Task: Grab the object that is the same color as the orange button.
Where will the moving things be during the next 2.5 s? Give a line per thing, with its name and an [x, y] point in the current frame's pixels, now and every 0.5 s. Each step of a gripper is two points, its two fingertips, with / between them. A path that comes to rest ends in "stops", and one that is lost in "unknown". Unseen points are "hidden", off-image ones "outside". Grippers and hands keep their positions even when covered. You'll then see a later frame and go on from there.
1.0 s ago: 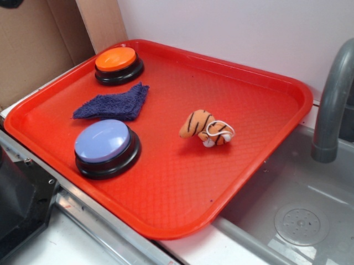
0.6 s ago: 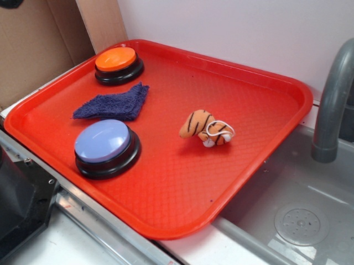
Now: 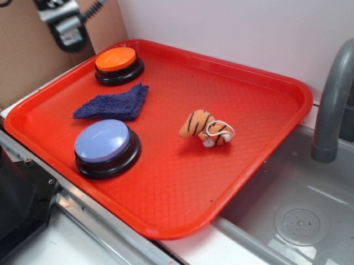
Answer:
orange striped plush tiger: [206, 128] [206, 128] [206, 128] [199, 119] [171, 88] [113, 22]
robot's right gripper: [66, 16]/[78, 38] [171, 63]/[169, 95] [213, 108]/[209, 141] [216, 123]/[213, 146] [177, 87]/[181, 106] [106, 24]/[123, 30]

